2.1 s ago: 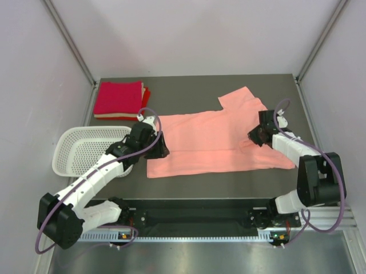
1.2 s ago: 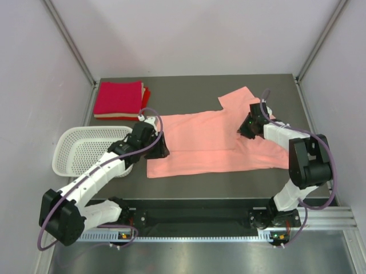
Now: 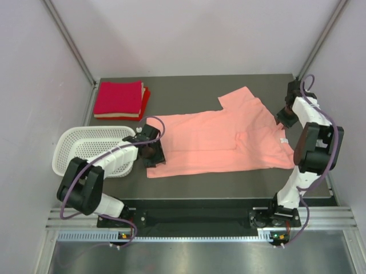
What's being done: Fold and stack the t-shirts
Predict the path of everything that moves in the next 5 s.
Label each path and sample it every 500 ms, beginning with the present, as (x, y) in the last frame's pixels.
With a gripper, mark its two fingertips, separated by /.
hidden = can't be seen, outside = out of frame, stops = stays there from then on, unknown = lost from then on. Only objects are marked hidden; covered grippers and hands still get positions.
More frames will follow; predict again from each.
robot's left gripper: (156, 166)/(165, 163) (156, 154)/(165, 152) (181, 144)/(189, 143) (187, 140)/(194, 139) (202, 129)/(209, 128) (229, 130)/(235, 130) (234, 134)/(240, 134) (237, 133)/(240, 134) (239, 133)/(239, 133) (235, 134)/(235, 134) (234, 133)/(234, 133)
robot's right gripper: (279, 125)/(283, 129) (276, 127)/(279, 130) (267, 131)/(272, 133) (266, 124)/(268, 125) (267, 125)/(268, 125) (268, 120)/(272, 122) (270, 123)/(274, 125) (268, 127)/(271, 128) (267, 127)/(268, 127) (267, 128)/(267, 128) (269, 124)/(269, 124)

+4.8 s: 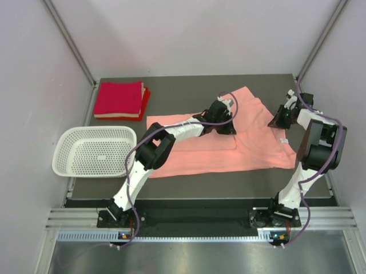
robot's left gripper: (235, 133)/(235, 133) (233, 131)/(233, 131) (232, 130)/(232, 130) (222, 128)/(228, 128) (195, 140)/(203, 140) (176, 162)/(183, 161) (175, 163)/(183, 162) (183, 121)/(192, 119) (172, 123)/(181, 121) (178, 126)/(186, 124) (180, 126)/(188, 124)
robot's right gripper: (269, 126)/(269, 126) (270, 124)/(270, 124) (269, 123)/(270, 123) (282, 124)/(285, 127) (294, 153)/(296, 155) (301, 165)/(303, 166) (306, 165)/(308, 166) (273, 111)/(279, 114) (251, 94)/(257, 96) (245, 90)/(252, 92) (243, 87)/(248, 89)

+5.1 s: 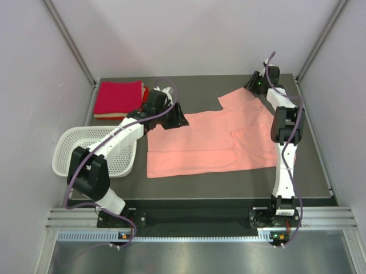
robot's left gripper: (181, 126)/(188, 124) (173, 121)/(181, 119) (151, 102)/(159, 102) (154, 113)/(159, 114) (148, 114)/(154, 116) (150, 115)/(151, 116) (150, 116)/(151, 116) (148, 112)/(150, 113) (147, 116)/(151, 118) (150, 117)/(150, 117) (150, 118)/(150, 118)
robot's right gripper: (244, 88)/(248, 89) (244, 90)/(244, 90) (250, 78)/(250, 78) (249, 89)/(249, 89) (254, 96)/(254, 96) (254, 95)/(254, 95) (254, 96)/(254, 96) (254, 96)/(254, 96) (257, 96)/(257, 96) (257, 96)/(257, 96) (264, 91)/(264, 91)

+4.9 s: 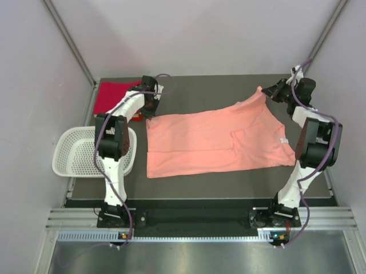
salmon pink t-shirt: (223, 140) (222, 141) (222, 143) (221, 147) (221, 148) stops
robot's left gripper: (150, 119)/(150, 119) (149, 119)/(149, 119) (151, 126)/(151, 126) (147, 133)/(147, 133) (148, 136)/(148, 136) (149, 144)/(149, 144) (148, 145)/(148, 145) (148, 148)/(150, 149) (161, 134)/(164, 134) (160, 147)/(163, 147) (168, 134)/(171, 134)
robot's right gripper: (262, 90)/(262, 90) (266, 98)/(266, 98) (274, 103)/(274, 103) (279, 122)/(279, 122) (284, 125)/(284, 125) (286, 141)/(286, 141) (289, 141)/(289, 141) (285, 148)/(288, 150) (273, 134)/(276, 137) (270, 142)/(274, 144) (274, 122)/(279, 124)

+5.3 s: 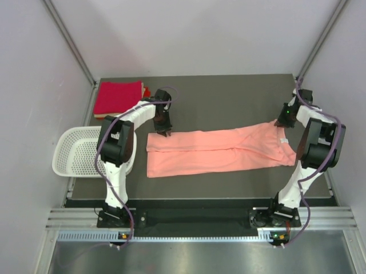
robot's left gripper: (166, 136)/(169, 135) (170, 126)/(173, 126) (170, 122)/(174, 121) (172, 128)/(175, 128) (170, 133)/(174, 132) (171, 133)/(174, 133) (170, 132)/(174, 132) (171, 133)/(175, 132) (171, 132)/(175, 132) (176, 138)/(180, 137) (194, 150)/(198, 149)
robot's right gripper: (276, 125)/(277, 125) (281, 120)/(281, 120) (284, 115)/(288, 119) (254, 122)/(258, 122) (252, 130)/(257, 130) (251, 130)/(255, 130) (252, 131)/(252, 131) (252, 146)/(252, 146) (249, 156)/(250, 157) (262, 144)/(265, 144) (277, 155)/(278, 156)

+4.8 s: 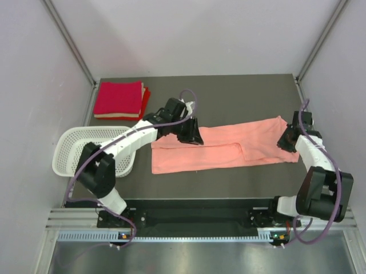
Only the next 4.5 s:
salmon pink t-shirt: (226, 147) (226, 147) (226, 147) (226, 147) (226, 147) (226, 147) (227, 145) (229, 140) (232, 135) (233, 134)
robot's left gripper: (198, 143)/(202, 143) (177, 158)/(181, 156) (171, 156)/(175, 156) (167, 154)/(171, 153) (165, 150)/(170, 149) (164, 149)/(169, 149) (166, 164)/(171, 163) (165, 142)/(171, 139) (167, 136)/(174, 134) (173, 148)/(179, 147)
robot's right gripper: (280, 146)/(282, 148) (277, 153)/(279, 154) (271, 155)/(272, 155) (271, 152)/(271, 152) (263, 157)/(263, 157) (277, 150)/(279, 152) (286, 149)/(288, 151) (288, 121)/(290, 123) (285, 107)/(288, 109) (284, 106)/(290, 113)

